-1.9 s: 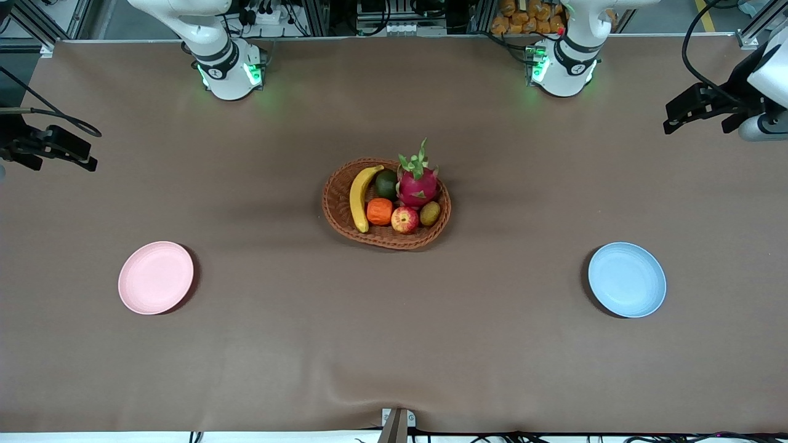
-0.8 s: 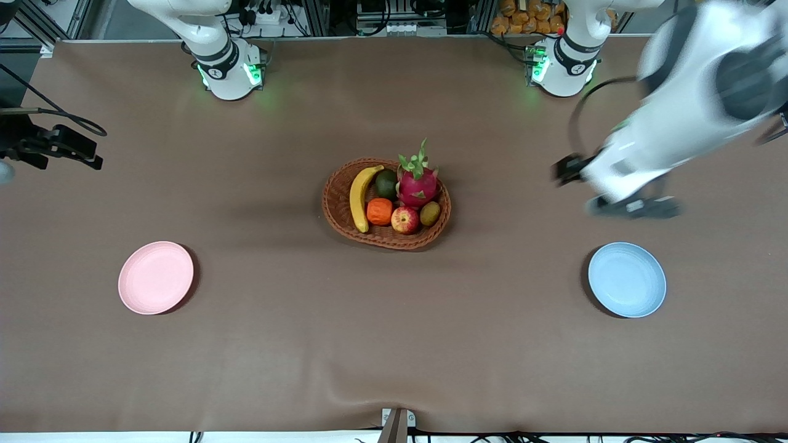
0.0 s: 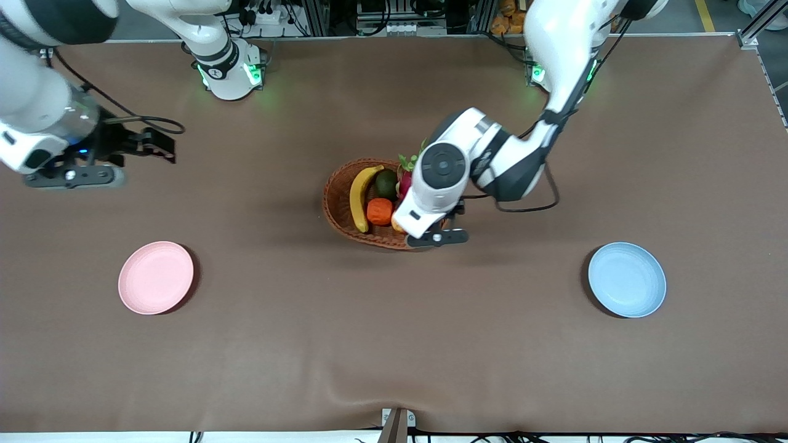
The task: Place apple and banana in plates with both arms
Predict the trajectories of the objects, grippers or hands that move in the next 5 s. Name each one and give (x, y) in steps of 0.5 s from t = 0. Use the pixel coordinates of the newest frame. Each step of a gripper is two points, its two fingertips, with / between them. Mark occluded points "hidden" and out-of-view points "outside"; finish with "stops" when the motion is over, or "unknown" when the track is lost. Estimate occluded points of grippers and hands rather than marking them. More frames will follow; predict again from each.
red-yellow apple: (405, 220) (405, 220) (405, 220) hidden hidden hidden hidden hidden (424, 215) hidden (588, 243)
robot's left gripper: (410, 217)/(446, 214) (389, 215)/(421, 211) (386, 218)/(418, 214) (388, 219)/(420, 215) (395, 225)/(425, 220) (394, 223)/(422, 219) (394, 221)/(420, 218) (395, 221)/(418, 218) (405, 213)/(429, 209) (461, 223)/(489, 218) (585, 244)/(614, 242)
robot's right gripper: (125, 162)/(172, 159) (195, 162)/(239, 163) (230, 162)/(271, 164) (278, 167)/(315, 174) (305, 175)/(337, 185) (305, 184)/(335, 196) (329, 173)/(360, 181) (328, 174)/(359, 181) (328, 174)/(359, 181) (336, 181)/(366, 187) (348, 183)/(374, 188)

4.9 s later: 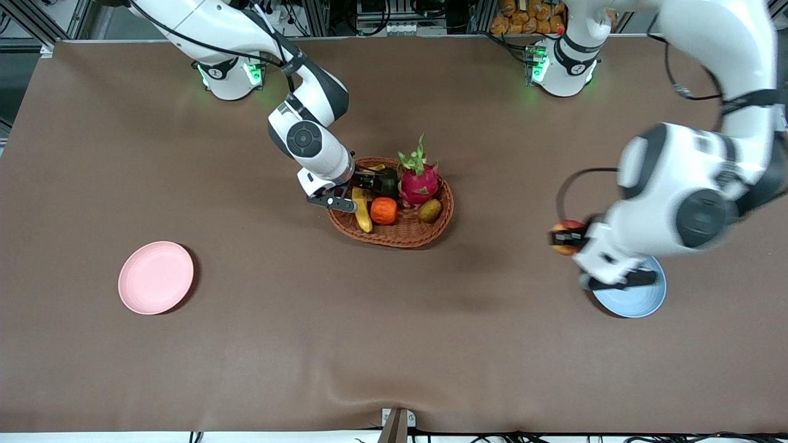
red-yellow apple: (566, 237) (645, 260) (645, 282) stops
yellow banana: (362, 197) (362, 197) (362, 197) (357, 200) (309, 218) (247, 242) (183, 257) (159, 277) stops
robot's left gripper: (558, 240)/(587, 237) (643, 262)/(670, 263) (639, 281)/(663, 285) (634, 281)/(667, 286) (664, 276)/(707, 283) (679, 226)/(733, 236) (667, 179)/(723, 184) (684, 139)/(739, 140) (676, 120)/(728, 120) (680, 121)/(734, 120) (683, 122)/(738, 120)
robot's right gripper: (345, 184)/(374, 189) (352, 181)/(374, 186) (355, 184)/(368, 187) (350, 186)/(363, 189) (324, 184)/(338, 188) (244, 222)/(258, 228) (182, 238)/(195, 243) (158, 258)/(171, 263) (142, 261)/(164, 268) (136, 262)/(171, 268) (116, 238)/(158, 237)

